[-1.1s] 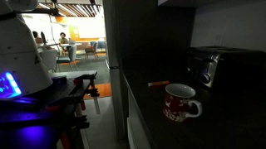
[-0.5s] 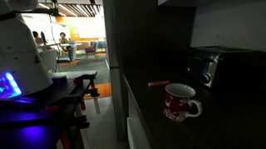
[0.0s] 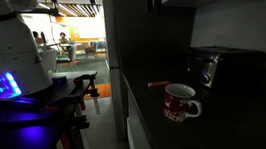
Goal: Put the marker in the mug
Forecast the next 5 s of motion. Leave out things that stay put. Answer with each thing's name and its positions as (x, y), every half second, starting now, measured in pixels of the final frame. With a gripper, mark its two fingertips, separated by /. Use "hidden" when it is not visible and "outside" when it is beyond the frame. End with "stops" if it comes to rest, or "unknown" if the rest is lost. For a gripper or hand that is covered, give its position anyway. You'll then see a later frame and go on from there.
orange marker: (159, 84) (159, 84) (159, 84) (159, 84) (159, 84) (159, 84) (162, 79) (168, 72) (173, 65) (178, 66) (183, 68)
gripper: (158, 6)/(150, 12) (172, 48)/(162, 46) (179, 68)/(169, 63) (173, 79)/(165, 71) (168, 83)/(161, 75) (168, 86)/(162, 80) (170, 84)/(168, 83) (178, 79)/(176, 77) (185, 63)/(183, 61) (191, 62)/(189, 61) (199, 63)/(197, 62)

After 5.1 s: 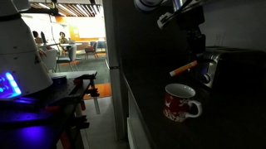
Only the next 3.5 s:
orange marker: (184, 68) (186, 65) (187, 61) (190, 65) (193, 71) (192, 80) (188, 89) (184, 99)
gripper: (201, 62)/(200, 61) (204, 52)/(204, 53) (200, 50)/(201, 52) (203, 53)/(205, 55) (207, 57)/(209, 58) (205, 69)/(208, 70) (201, 74)/(205, 76) (201, 63)/(208, 64)

